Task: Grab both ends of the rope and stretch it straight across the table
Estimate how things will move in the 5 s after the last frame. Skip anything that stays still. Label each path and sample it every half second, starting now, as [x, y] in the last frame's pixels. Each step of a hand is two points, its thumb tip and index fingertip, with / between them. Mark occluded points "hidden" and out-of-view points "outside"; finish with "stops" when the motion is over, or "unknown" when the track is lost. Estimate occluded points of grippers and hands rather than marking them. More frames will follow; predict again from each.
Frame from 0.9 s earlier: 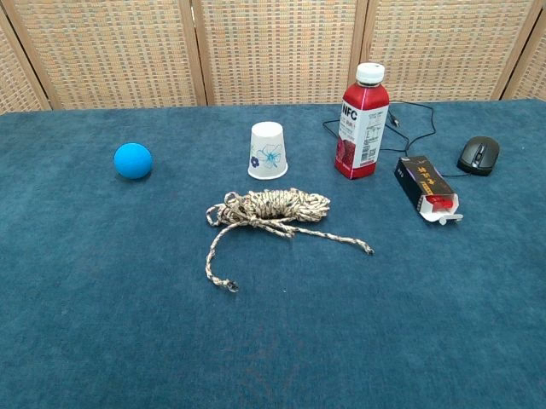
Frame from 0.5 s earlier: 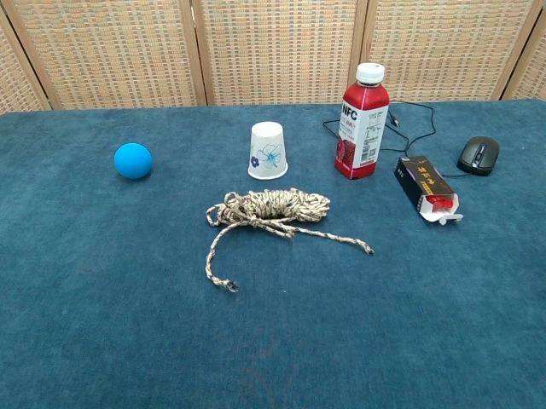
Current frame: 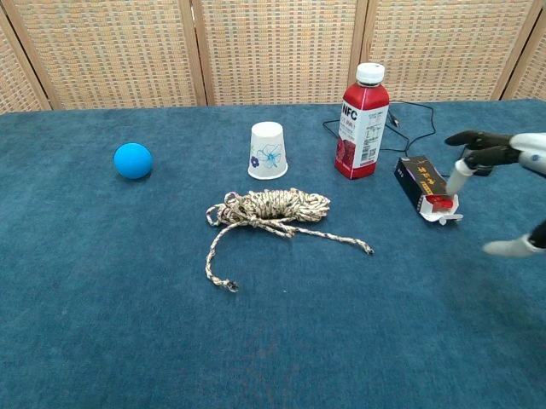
left robot hand: outside outside outside outside outside outside outside [111, 262]/[151, 234] [186, 272]/[210, 255] [207, 283]/[227, 268] [212, 289]/[224, 278]
right robot hand: [486, 248]/[450, 192] [386, 238]/[375, 216] [354, 244]/[349, 228] [358, 248]/[356, 236] [358, 244]/[358, 239] [355, 243]/[354, 238] stops

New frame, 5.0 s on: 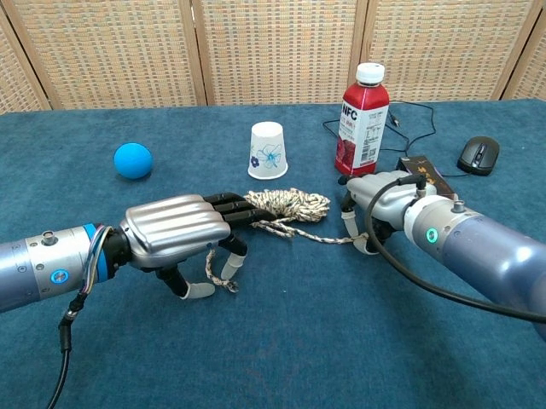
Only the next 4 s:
beige braided rope bundle: [270, 216] [270, 216] [270, 216] [268, 209] [262, 207] [250, 200] [248, 205] [249, 210] [249, 210]
left robot hand: [212, 289]/[224, 278] [218, 281]/[224, 278] [216, 268]/[222, 265] [121, 205]/[127, 201] [37, 179]/[43, 176] [11, 182]/[14, 178] outside outside outside
right robot hand: [356, 241]/[354, 236] [356, 241]/[354, 236] [358, 236]/[357, 231] [383, 213]/[381, 208] [424, 196]/[421, 191] [443, 196]/[441, 191] [459, 203]/[440, 152] outside outside

